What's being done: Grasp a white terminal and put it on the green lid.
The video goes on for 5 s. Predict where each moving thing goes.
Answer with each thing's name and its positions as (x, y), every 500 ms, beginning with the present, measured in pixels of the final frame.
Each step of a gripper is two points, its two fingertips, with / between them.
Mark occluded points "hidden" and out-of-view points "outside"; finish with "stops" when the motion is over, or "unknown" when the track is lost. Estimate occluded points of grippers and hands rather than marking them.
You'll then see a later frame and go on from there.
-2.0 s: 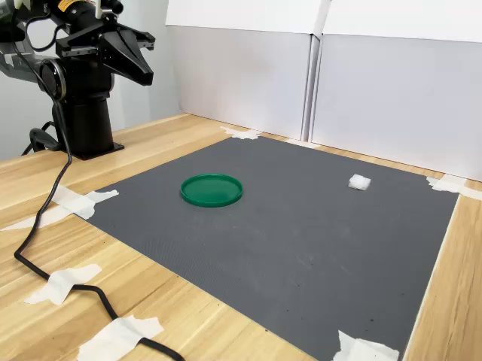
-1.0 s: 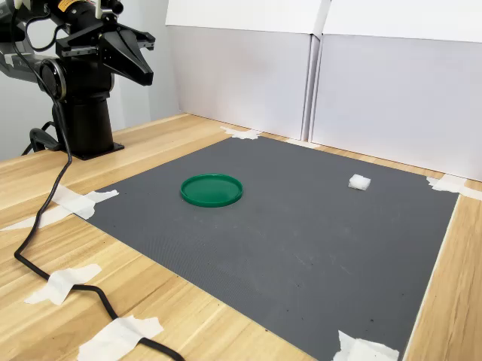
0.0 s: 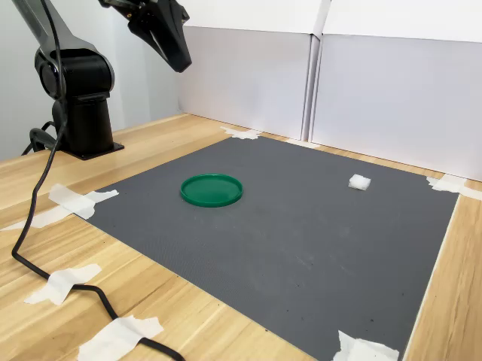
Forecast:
white terminal block: (359, 182) (359, 182) (359, 182) (359, 182) (359, 182) (359, 182) (359, 182) (359, 182) (359, 182) (360, 182) (350, 156)
gripper: (185, 71)/(185, 71) (237, 63)/(237, 63) (258, 65)/(280, 72) (307, 73)/(340, 80) (343, 99)/(378, 109) (348, 136)/(380, 151) (345, 162)/(374, 181) (347, 173)/(376, 193) (351, 176)/(372, 191) (354, 178)/(369, 189) (353, 147)/(369, 156)

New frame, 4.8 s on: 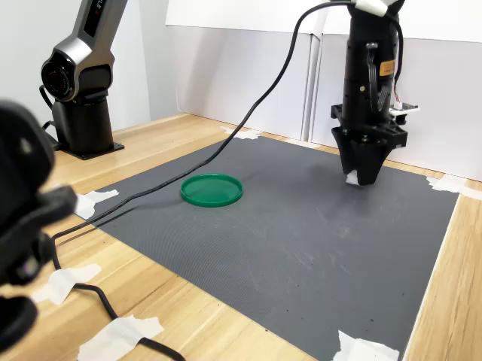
white terminal block: (356, 178) (341, 123) (302, 109) (255, 143) (230, 162) (221, 170) (218, 176) (218, 181) (218, 185) stops
gripper: (352, 170)/(366, 181) (337, 123)/(352, 131) (298, 108)/(309, 115) (253, 142)/(257, 151) (228, 161)/(229, 172) (222, 166)/(221, 177) (214, 171)/(213, 182) (216, 172)/(217, 184) (226, 157)/(228, 167) (241, 85)/(241, 85) (244, 13)/(244, 13)

